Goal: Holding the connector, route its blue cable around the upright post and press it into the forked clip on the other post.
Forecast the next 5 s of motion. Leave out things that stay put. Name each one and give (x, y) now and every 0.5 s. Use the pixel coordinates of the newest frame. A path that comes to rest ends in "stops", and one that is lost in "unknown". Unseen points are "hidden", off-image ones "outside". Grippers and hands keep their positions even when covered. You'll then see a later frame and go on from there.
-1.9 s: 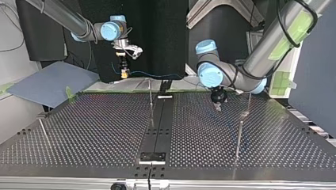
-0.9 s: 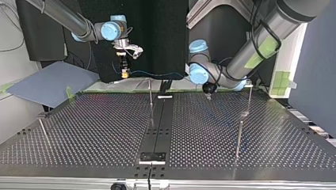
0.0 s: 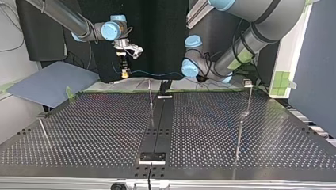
robot's left gripper: (204, 83) (197, 80) (188, 80) (183, 77) (178, 82) (171, 84) (171, 83) (163, 81) (167, 81) (171, 82) (171, 81)

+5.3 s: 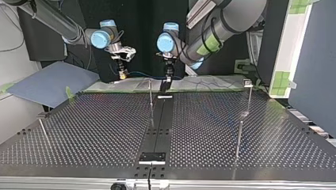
blue cable with connector: (198, 85) (197, 84) (197, 84) (196, 83) (196, 83) (195, 83) (195, 83) (194, 84) (193, 85) (192, 86) (190, 87)
robot's right gripper: (124, 75) (119, 76) (117, 76) (114, 76) (116, 75) (117, 72) (115, 73) (115, 75) (112, 77) (111, 78) (107, 79)

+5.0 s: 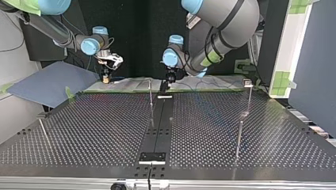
robot's left gripper: (170, 85) (169, 86) (168, 89) (169, 93) (170, 94) (163, 85) (156, 80) (156, 79) (156, 77) (157, 77) (160, 78)
robot's right gripper: (107, 79) (104, 81) (103, 84) (99, 91) stops

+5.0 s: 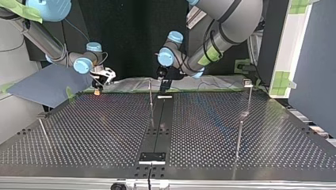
robot's left gripper: (160, 78) (158, 78) (158, 77) (159, 76) (163, 77) (166, 71) (169, 64) (174, 54) (179, 43) (180, 43) (185, 45)

